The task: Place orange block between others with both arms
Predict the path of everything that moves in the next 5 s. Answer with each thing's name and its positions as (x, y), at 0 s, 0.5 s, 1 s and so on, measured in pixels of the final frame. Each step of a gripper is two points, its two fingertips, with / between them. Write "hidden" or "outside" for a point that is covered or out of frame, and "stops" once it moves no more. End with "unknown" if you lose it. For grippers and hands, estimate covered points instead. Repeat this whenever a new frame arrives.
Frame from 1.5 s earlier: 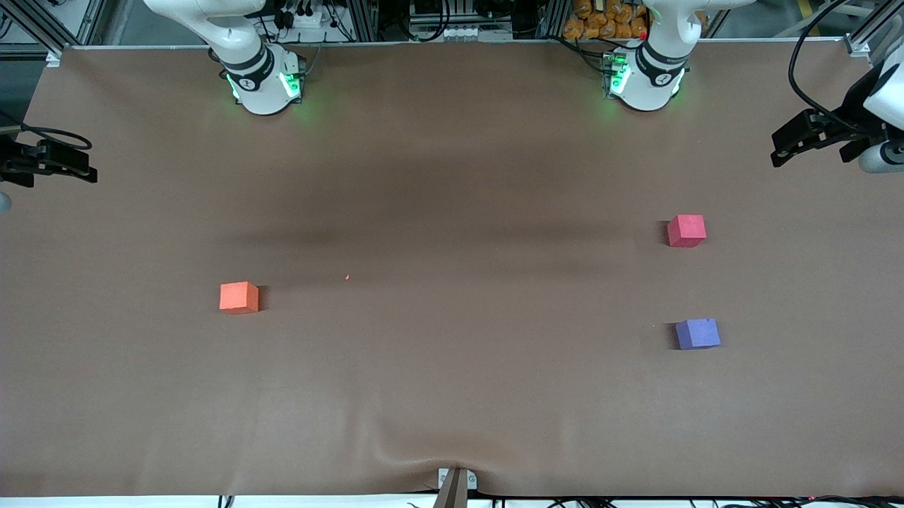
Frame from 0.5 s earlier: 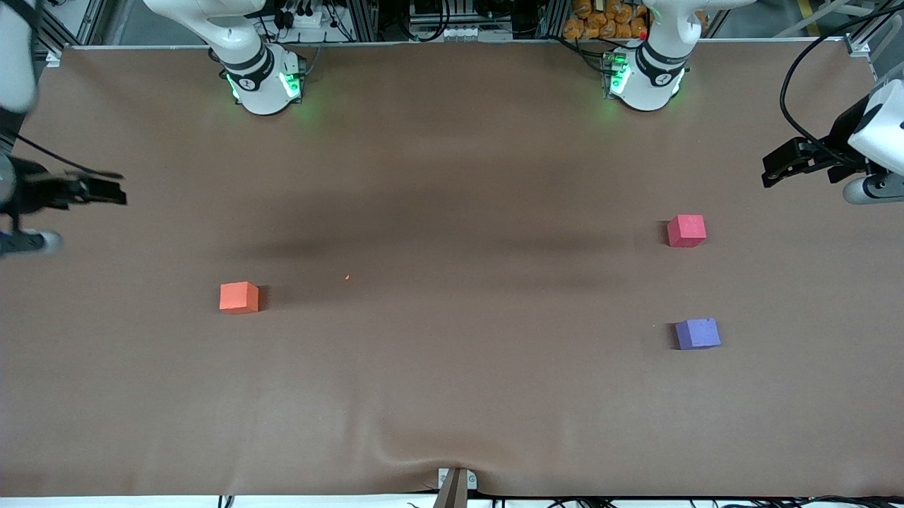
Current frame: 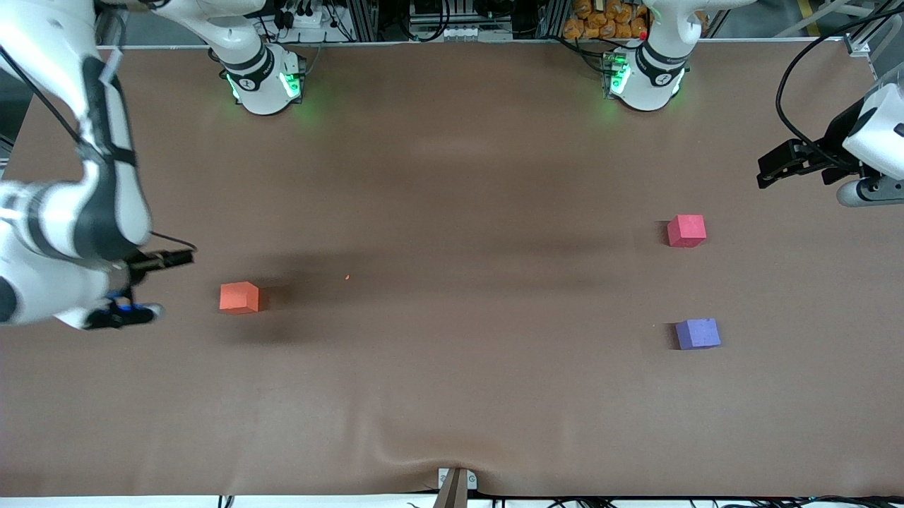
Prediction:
orange block: (239, 298) (239, 298) (239, 298) (241, 300) (253, 312) (309, 305) (410, 276) (470, 255) (499, 243) (505, 245) (511, 247)
robot's left gripper: (762, 184)/(821, 179) (758, 185)/(816, 181) (755, 186)/(812, 181) (753, 186)/(810, 181) (751, 186)/(807, 182) (750, 186)/(805, 182) (749, 186)/(804, 182) (748, 186)/(804, 182) (743, 191)/(798, 187) (686, 220)/(739, 223) (633, 257)/(682, 259)
robot's right gripper: (145, 260)/(189, 255) (200, 306)/(239, 299) (213, 308)/(250, 302) (219, 304)/(255, 298) (229, 305)/(252, 301) (291, 314)/(316, 311) (410, 271)/(431, 275) (462, 250)/(483, 252) (494, 239)/(516, 239) (495, 239)/(521, 238) (489, 243)/(523, 243)

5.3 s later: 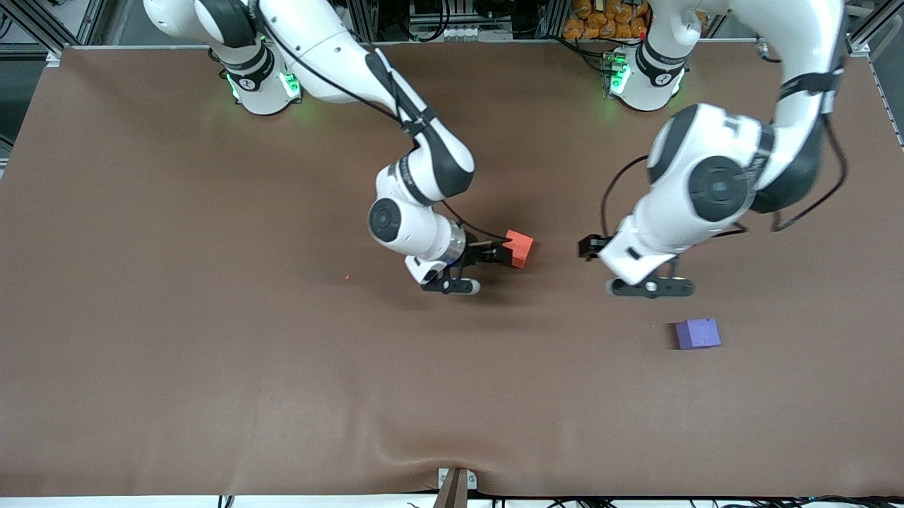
robot's left gripper: (590, 257)/(636, 257) (547, 252)/(589, 244) (534, 250)/(572, 232) (530, 253)/(562, 226) (530, 261)/(553, 228) (523, 263)/(539, 227) (522, 267)/(534, 231) (521, 266)/(532, 231) (521, 267)/(530, 232) (516, 268)/(525, 234) (514, 269)/(524, 235)
robot's right gripper: (476, 261)/(509, 261) (412, 261)/(449, 259) (335, 265)/(373, 266) (277, 264)/(317, 268) (221, 260)/(260, 269) (181, 253)/(219, 265) (158, 245)/(198, 254) (134, 230)/(178, 238) (108, 205)/(155, 213) (69, 200)/(122, 204) (56, 193)/(109, 197)

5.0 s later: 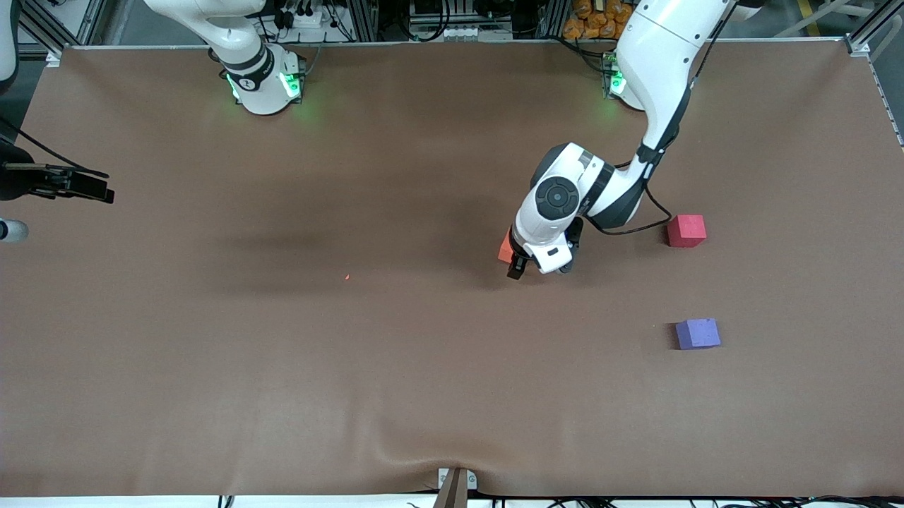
orange block: (516, 248) (516, 248) (515, 248) (514, 245) (514, 244) (514, 249) (553, 256) (609, 268) (662, 270) (681, 272) (695, 274)
robot's left gripper: (514, 268)/(523, 235) (512, 266)/(522, 232) (513, 264)/(523, 230) (513, 259)/(524, 226) (513, 258)/(524, 225) (513, 259)/(521, 234) (550, 267)/(562, 244) (606, 283)/(624, 265) (658, 280)/(680, 269) (685, 276)/(708, 270) (690, 279)/(710, 275)
robot's right gripper: (57, 193)/(110, 197) (63, 194)/(117, 197) (86, 197)/(140, 196) stops

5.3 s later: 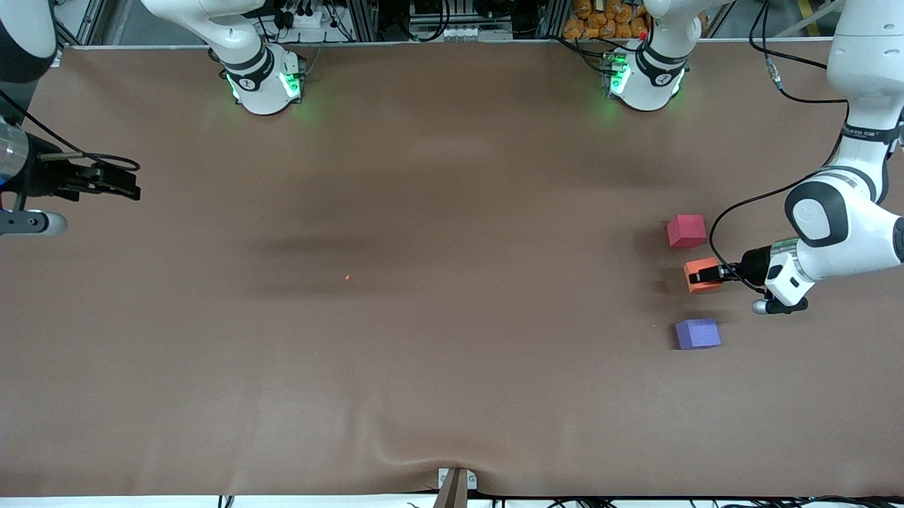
robot's left gripper: (693, 280)/(711, 278) (686, 283)/(701, 283) (683, 286)/(699, 286) (682, 287)/(699, 287) (682, 286)/(705, 287) (688, 289)/(711, 291) (712, 284)/(741, 284) (745, 263)/(782, 258) (779, 239)/(830, 233) (782, 206)/(838, 203) (767, 186)/(825, 184)
robot's right gripper: (80, 194)/(136, 193) (52, 164)/(108, 167) (45, 162)/(100, 166) (26, 164)/(84, 167) (39, 161)/(95, 165) (48, 156)/(104, 158) (47, 164)/(104, 166) (52, 159)/(108, 160) (50, 152)/(106, 152) stops

